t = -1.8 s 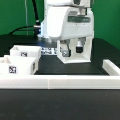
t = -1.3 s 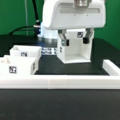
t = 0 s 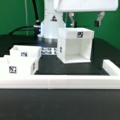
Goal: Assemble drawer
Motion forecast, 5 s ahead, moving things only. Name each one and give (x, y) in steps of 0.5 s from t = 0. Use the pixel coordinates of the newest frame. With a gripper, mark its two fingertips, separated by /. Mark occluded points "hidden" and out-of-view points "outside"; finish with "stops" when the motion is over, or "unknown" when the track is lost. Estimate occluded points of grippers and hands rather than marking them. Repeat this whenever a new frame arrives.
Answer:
white drawer housing: (75, 45) (75, 45) (75, 45) (75, 45) (75, 45) (75, 45) (75, 47) (75, 50) (75, 52) (77, 54) (80, 56)
gripper: (76, 27)/(95, 26) (79, 22)/(97, 21) (79, 27)/(95, 27) (79, 29)/(95, 28) (80, 32)/(95, 31) (83, 33)/(92, 32) (87, 33)/(88, 32) (87, 33)/(88, 33) (88, 37)/(89, 37) (96, 41)/(97, 41) (97, 42)/(99, 42)

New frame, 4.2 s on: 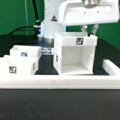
white drawer housing: (75, 53) (78, 55) (81, 57) (80, 56) (79, 55) (82, 55) (85, 54) (90, 55) (97, 57) (100, 58) (98, 58)
gripper: (90, 39)/(91, 39) (97, 42)/(99, 42) (98, 41)/(99, 41) (99, 40)/(101, 40) (96, 39)/(98, 39) (97, 38)/(98, 38) (97, 39)/(98, 38) (97, 39)/(98, 39) (108, 42)/(109, 41) (106, 44)/(110, 41) (102, 41)/(113, 34)

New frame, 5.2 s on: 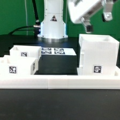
gripper: (91, 30)/(105, 21) (68, 24)/(84, 14) (49, 28)/(72, 23) (35, 30)/(59, 28) (32, 37)/(54, 33) (31, 39)/(52, 35) (31, 47)/(53, 45) (30, 50)/(52, 49) (24, 54)/(46, 53) (24, 58)/(45, 57) (24, 66)/(45, 65)

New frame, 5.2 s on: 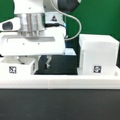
white drawer with knob: (17, 67) (17, 67) (18, 67) (18, 67) (24, 61) (28, 60) (35, 60) (40, 61) (47, 62) (54, 64) (60, 65)
gripper: (24, 69)/(44, 68) (27, 69)/(43, 69) (35, 69)/(36, 69) (35, 69)/(36, 69) (41, 59)/(42, 59) (41, 59)/(42, 59) (43, 58)/(44, 58) (41, 59)/(42, 58) (45, 59)/(46, 59) (47, 61)/(47, 60) (53, 62)/(53, 62)

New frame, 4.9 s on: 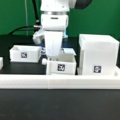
white drawer housing: (98, 58) (98, 58) (98, 58) (98, 58) (98, 58) (98, 58) (98, 58) (96, 58) (97, 58) (98, 58) (101, 58)
white drawer with knob: (61, 65) (60, 65) (60, 65) (61, 65) (60, 66) (64, 66) (68, 67) (68, 67) (69, 68) (70, 67) (74, 70)
gripper: (54, 62)/(54, 62) (53, 63)/(53, 63) (54, 63)/(55, 63) (54, 64)/(54, 63) (57, 64)/(57, 64) (59, 64)/(59, 64) (60, 65)/(60, 65) (62, 66)/(62, 65) (64, 66)/(64, 65) (66, 66)/(66, 66) (67, 67)/(67, 67)

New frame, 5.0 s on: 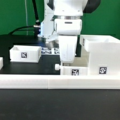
white drawer with knob: (74, 70) (75, 70) (76, 70) (76, 70) (76, 70) (76, 70) (76, 70) (76, 70) (78, 70) (89, 70) (95, 70)
gripper: (67, 67)/(67, 67) (67, 67)/(67, 67) (67, 68)/(67, 67) (71, 58)/(69, 53) (58, 56)/(57, 50) (46, 60)/(46, 54) (50, 66)/(49, 59) (57, 72)/(55, 65) (60, 75)/(58, 67) (70, 75)/(66, 67) (82, 73)/(77, 65)

